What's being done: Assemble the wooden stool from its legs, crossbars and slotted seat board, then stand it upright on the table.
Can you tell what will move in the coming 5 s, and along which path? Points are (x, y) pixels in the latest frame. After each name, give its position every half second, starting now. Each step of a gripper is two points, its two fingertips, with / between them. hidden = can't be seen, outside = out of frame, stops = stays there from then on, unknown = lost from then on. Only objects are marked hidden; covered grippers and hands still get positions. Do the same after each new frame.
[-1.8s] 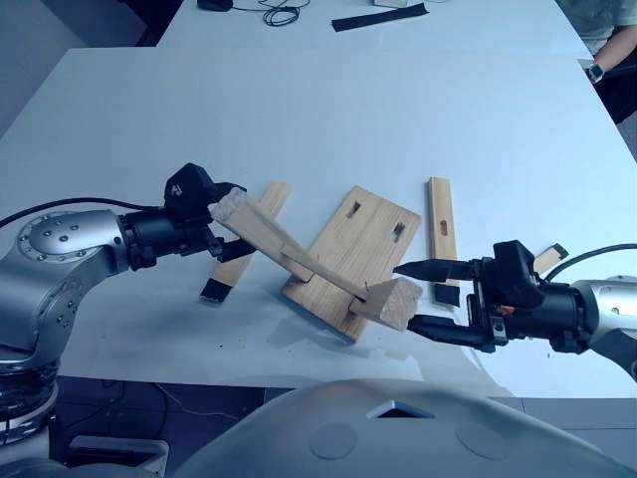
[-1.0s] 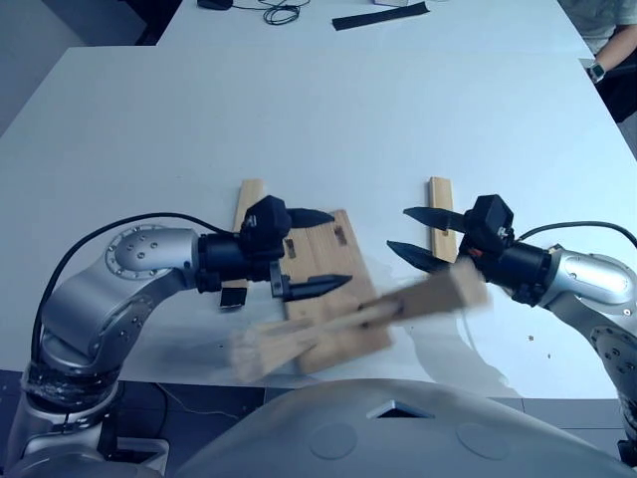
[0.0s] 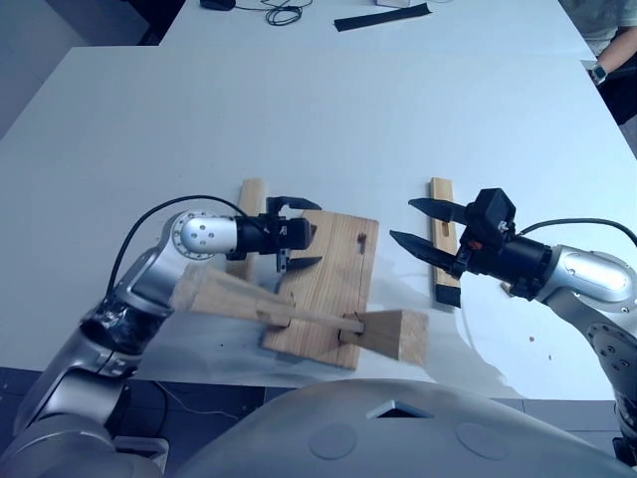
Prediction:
wooden stool seat with two legs and crossbar attached: (317, 297) (320, 226) (325, 197) (327, 197) (324, 197) (328, 197) (360, 200) (381, 202) (382, 205) (384, 207) (373, 201)
left gripper: (322, 208)/(323, 259) (314, 162)/(329, 202) (285, 117)/(321, 145) (258, 82)/(311, 104) (261, 100)/(313, 118) (254, 131)/(302, 155) (283, 165)/(320, 202) (313, 171)/(339, 215) (323, 160)/(342, 205) (333, 149)/(346, 194) (313, 166)/(331, 209)
right gripper: (407, 201)/(389, 232) (430, 167)/(405, 192) (466, 72)/(425, 82) (450, 16)/(399, 25) (382, 56)/(339, 88) (448, 88)/(411, 108) (424, 202)/(403, 237) (406, 245)/(393, 283) (400, 258)/(388, 295) (393, 270)/(384, 308) (389, 263)/(373, 296)

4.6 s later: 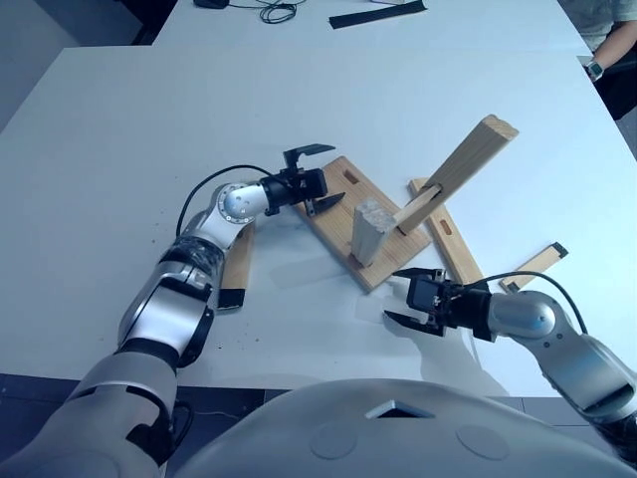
wooden stool seat with two legs and crossbar attached: (384, 207) (370, 199) (361, 179) (348, 165) (348, 165) (349, 168) (360, 179) (358, 194) (358, 204) stops
left gripper: (335, 147)/(346, 192) (308, 171)/(327, 213) (314, 175)/(332, 218) (349, 198)/(368, 243) (296, 153)/(314, 196) (275, 133)/(287, 176) (313, 174)/(317, 220) (314, 199)/(320, 247) (311, 208)/(317, 258) (301, 209)/(317, 256) (292, 210)/(317, 255)
right gripper: (392, 273)/(383, 311) (388, 261)/(370, 292) (411, 223)/(386, 244) (402, 195)/(376, 211) (393, 215)/(370, 238) (393, 228)/(371, 256) (419, 214)/(393, 236) (424, 217)/(401, 243) (425, 223)/(402, 251) (467, 240)/(445, 257) (509, 257)/(489, 262)

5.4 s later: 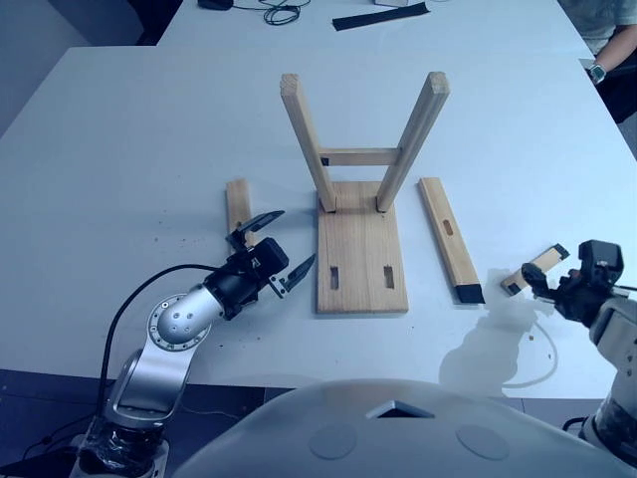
short wooden crossbar with black ends: (535, 269) (535, 269) (535, 269) (535, 269) (534, 266) (541, 223) (525, 135) (459, 82) (383, 138) (371, 165) (373, 173)
left gripper: (285, 211)/(317, 254) (289, 210)/(318, 254) (293, 208)/(319, 255) (294, 208)/(318, 255) (295, 206)/(320, 253) (271, 177)/(305, 220) (271, 120)/(304, 156) (323, 89)/(346, 127) (382, 129)/(400, 172) (396, 149)/(406, 178) (394, 158)/(400, 177)
right gripper: (542, 271)/(524, 267) (536, 272)/(514, 264) (529, 273)/(505, 261) (525, 282)/(503, 271) (529, 281)/(515, 273) (541, 243)/(528, 237) (533, 151)/(518, 157) (481, 100)/(468, 121) (415, 160)/(408, 185) (402, 179)/(396, 204) (402, 186)/(398, 212)

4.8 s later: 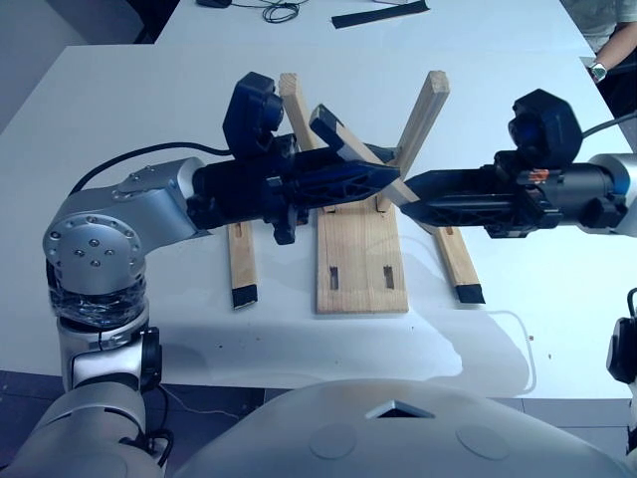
slotted wooden leg with black tip: (240, 244) (240, 244) (240, 244) (240, 244) (240, 244) (240, 244) (238, 245) (244, 250) (251, 256) (256, 255) (257, 259)
short wooden crossbar with black ends: (374, 169) (371, 179) (269, 162) (221, 174) (210, 204) (212, 216) (214, 219) (219, 223) (226, 227) (233, 226) (240, 229)
left gripper: (396, 153)/(401, 172) (391, 165)/(397, 183) (285, 152)/(293, 170) (235, 165)/(242, 183) (222, 195)/(227, 213) (225, 208)/(228, 225) (227, 210)/(231, 228) (233, 215)/(236, 232) (240, 220)/(243, 238) (243, 227)/(251, 247) (254, 225)/(268, 255)
right gripper: (403, 183)/(399, 208) (399, 191)/(395, 218) (427, 225)/(419, 250) (437, 240)/(427, 264) (436, 242)/(424, 265) (433, 243)/(420, 266) (430, 245)/(417, 268) stops

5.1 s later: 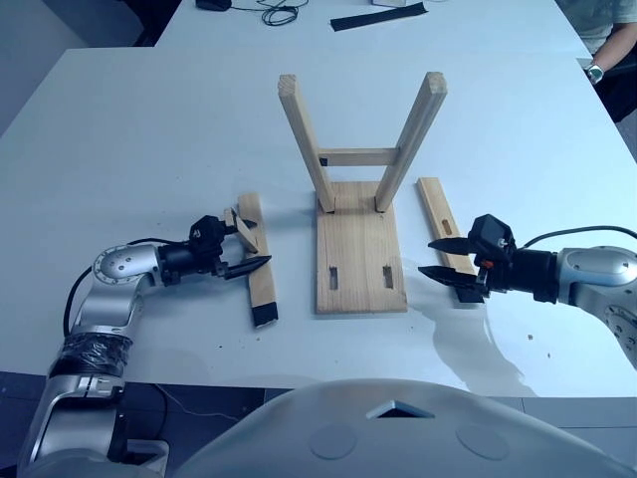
slotted wooden leg with black tip: (257, 260) (257, 261) (257, 262) (257, 263) (257, 263) (256, 263) (256, 263) (250, 260) (234, 252) stops
short wooden crossbar with black ends: (241, 230) (238, 233) (235, 235) (236, 237) (239, 239) (237, 240) (237, 241) (235, 236) (217, 226) (214, 226) (210, 223)
left gripper: (257, 224)/(272, 256) (258, 187)/(275, 219) (260, 149)/(278, 182) (264, 142)/(281, 172) (270, 154)/(285, 181) (290, 189)/(304, 218) (307, 260)/(322, 295) (268, 282)/(282, 313) (229, 259)/(241, 290) (216, 268)/(245, 285) (213, 261)/(241, 271)

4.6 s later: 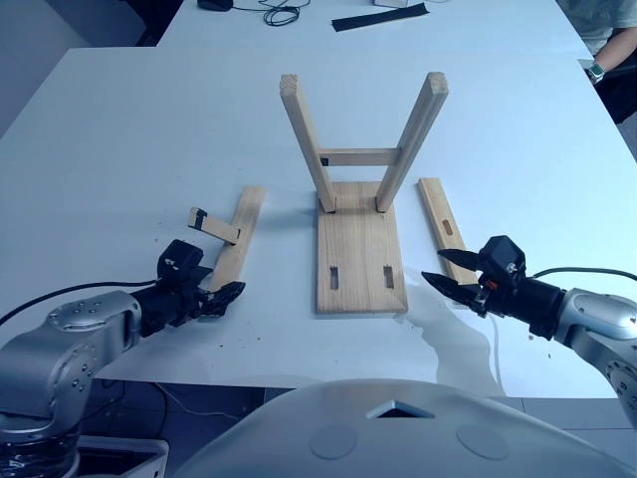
slotted wooden leg with black tip: (234, 252) (231, 248) (259, 220) (333, 159) (408, 97) (427, 112) (432, 146) (443, 152) (447, 156) (463, 182) (459, 210)
short wooden crossbar with black ends: (214, 226) (209, 222) (214, 196) (232, 137) (251, 78) (270, 99) (289, 141) (294, 150) (312, 154) (361, 188) (368, 218)
left gripper: (214, 270)/(246, 284) (213, 259)/(240, 268) (233, 237)/(255, 249) (283, 198)/(304, 223) (333, 158)/(353, 197) (346, 171)/(363, 210) (350, 196)/(365, 233) (354, 202)/(368, 240) (355, 204)/(364, 240) (320, 243)/(328, 277) (311, 253)/(318, 286)
right gripper: (437, 252)/(421, 273) (437, 248)/(422, 270) (437, 226)/(425, 252) (437, 176)/(432, 212) (437, 126)/(439, 171) (420, 123)/(428, 176) (399, 133)/(412, 191) (399, 150)/(406, 189) (405, 157)/(407, 191) (432, 181)/(431, 213) (432, 205)/(432, 237)

